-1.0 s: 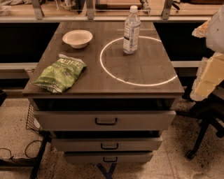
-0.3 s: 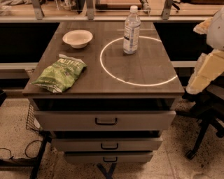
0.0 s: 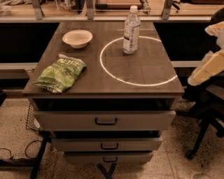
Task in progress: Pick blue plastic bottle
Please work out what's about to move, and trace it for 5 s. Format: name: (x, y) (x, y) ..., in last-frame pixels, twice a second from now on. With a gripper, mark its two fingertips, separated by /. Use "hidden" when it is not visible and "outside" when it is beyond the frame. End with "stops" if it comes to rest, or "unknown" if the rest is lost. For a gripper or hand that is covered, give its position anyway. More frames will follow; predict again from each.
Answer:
robot gripper: (190, 82)/(206, 30) (178, 63)/(203, 26) (168, 45)/(199, 20) (164, 44)/(194, 21) (154, 47)/(182, 26) (144, 43)/(169, 23) (133, 38)/(156, 20) (128, 36)/(149, 19) (124, 34)/(140, 20) (125, 31)/(134, 23) (125, 31)/(132, 24)

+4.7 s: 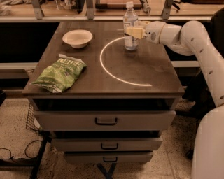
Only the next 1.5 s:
clear plastic bottle with blue label: (131, 28) (129, 29) (128, 29) (126, 21)
robot gripper: (127, 30)/(133, 23) (125, 31)/(132, 24) (124, 31)/(131, 24) (122, 24)/(129, 16)

